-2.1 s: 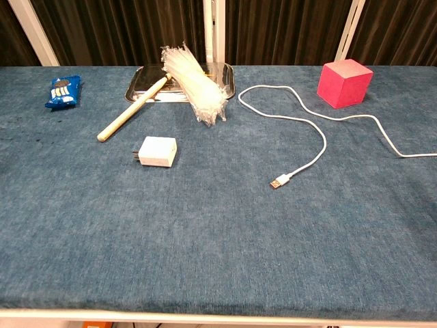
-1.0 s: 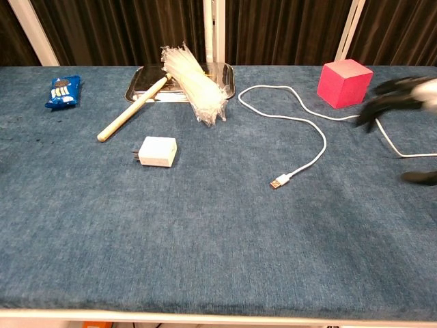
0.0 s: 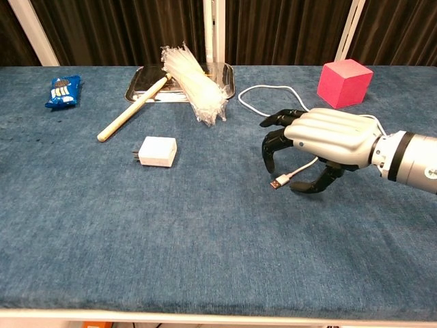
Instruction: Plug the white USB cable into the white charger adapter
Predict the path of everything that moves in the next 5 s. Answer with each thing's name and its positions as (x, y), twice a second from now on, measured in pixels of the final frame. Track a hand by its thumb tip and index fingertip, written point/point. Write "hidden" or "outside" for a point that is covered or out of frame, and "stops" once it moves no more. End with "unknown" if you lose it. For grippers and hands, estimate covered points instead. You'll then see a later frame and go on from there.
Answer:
white USB cable: (318, 127) (318, 127) (318, 127) (318, 127) (318, 125) (323, 119) (328, 115) (330, 107) stops
left robot hand: outside outside outside outside outside (3, 124)/(53, 48) (83, 142)/(134, 80) (124, 155)/(156, 118) (141, 167)/(166, 136) (147, 165)/(169, 137) (147, 165)/(165, 139)
right robot hand: (292, 186)/(271, 171) (290, 184)/(278, 176) (289, 183)/(279, 176) (288, 182)/(278, 176) (290, 172)/(282, 167) (311, 141)/(302, 135) (328, 121)/(320, 114) (341, 88)/(333, 79) (345, 92)/(337, 84) (348, 96)/(340, 87) (348, 98)/(340, 90)

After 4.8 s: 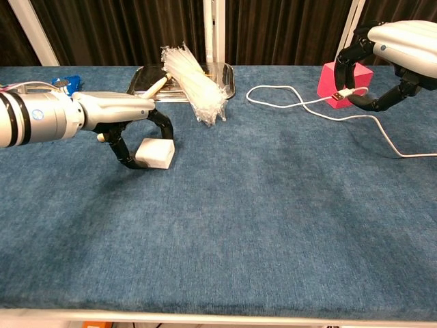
white charger adapter: (154, 153) (153, 154) (140, 143) (139, 122) (154, 107) (172, 101) (179, 100) (178, 96) stops
white USB cable: (331, 110) (330, 111) (324, 112) (313, 112) (306, 112) (303, 111) stops
left robot hand: (146, 165)/(167, 139) (150, 165)/(161, 139) (140, 154)/(143, 127) (145, 131)/(145, 104) (162, 114)/(159, 88) (181, 108)/(176, 81) (190, 108)/(184, 81) (193, 103)/(184, 78) stops
right robot hand: (349, 97)/(341, 89) (348, 100)/(339, 92) (320, 105)/(312, 98) (262, 104)/(254, 95) (226, 101)/(220, 92) (214, 99)/(208, 89) (210, 100)/(205, 90) (210, 99)/(205, 89) (206, 99)/(202, 89) (204, 98)/(201, 88) (212, 101)/(206, 85)

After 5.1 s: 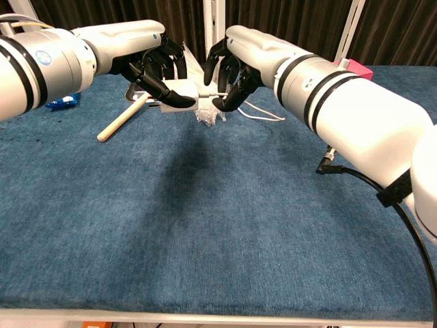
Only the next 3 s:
white charger adapter: (178, 96) (180, 96) (179, 100) (177, 102) (163, 103) (169, 140) (173, 159)
white USB cable: (301, 111) (302, 111) (301, 111) (301, 112) (296, 112) (296, 122) (297, 127)
left robot hand: (194, 102)/(183, 79) (197, 102)/(186, 78) (198, 106)/(186, 81) (200, 107)/(188, 84) (186, 108)/(175, 84) (158, 134)/(160, 103) outside
right robot hand: (213, 101)/(207, 84) (215, 99)/(214, 90) (212, 100)/(211, 92) (210, 103)/(209, 94) (246, 103)/(244, 83) (320, 82)/(314, 56) outside

